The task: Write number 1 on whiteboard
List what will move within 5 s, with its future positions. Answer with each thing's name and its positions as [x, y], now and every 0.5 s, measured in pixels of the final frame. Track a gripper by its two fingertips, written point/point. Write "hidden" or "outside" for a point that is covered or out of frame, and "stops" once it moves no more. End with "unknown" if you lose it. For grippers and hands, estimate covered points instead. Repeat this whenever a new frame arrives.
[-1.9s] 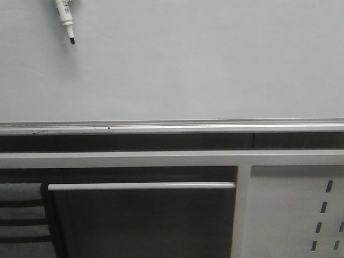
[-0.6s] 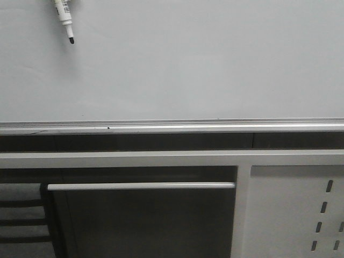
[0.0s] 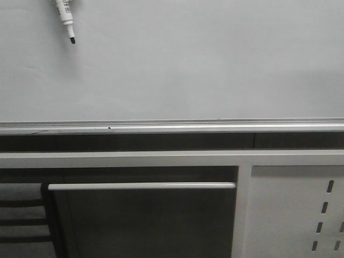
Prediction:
white marker with red magnet: [66, 15] [66, 15] [66, 15] [66, 15] [67, 15] [69, 17] [105, 14] [164, 30] [179, 42] [191, 51] [196, 48]
black gripper: outside outside outside [24, 4]/[17, 1] [55, 1]/[46, 1] [72, 0]/[57, 2] outside [178, 20]/[163, 15] [192, 48]/[175, 40] [202, 70]/[185, 61] [201, 73]/[184, 62]

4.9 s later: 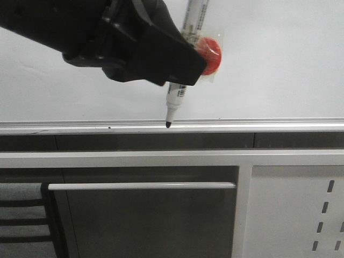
white marker with red magnet: [191, 53] [218, 31] [245, 10] hidden hidden hidden hidden [209, 30] [189, 12] [170, 19] [152, 25]
black gripper: [201, 73]/[184, 62] outside outside outside outside outside outside outside outside outside [153, 5]/[137, 3]

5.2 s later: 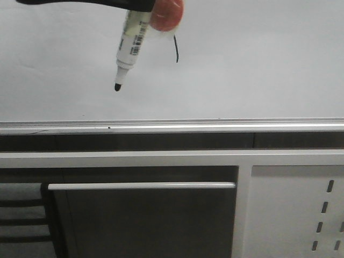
white marker with red magnet: [144, 28] [142, 28] [65, 21] [69, 17] [74, 16] [85, 16] [99, 16] [90, 14] [74, 10] [69, 9] [68, 9]

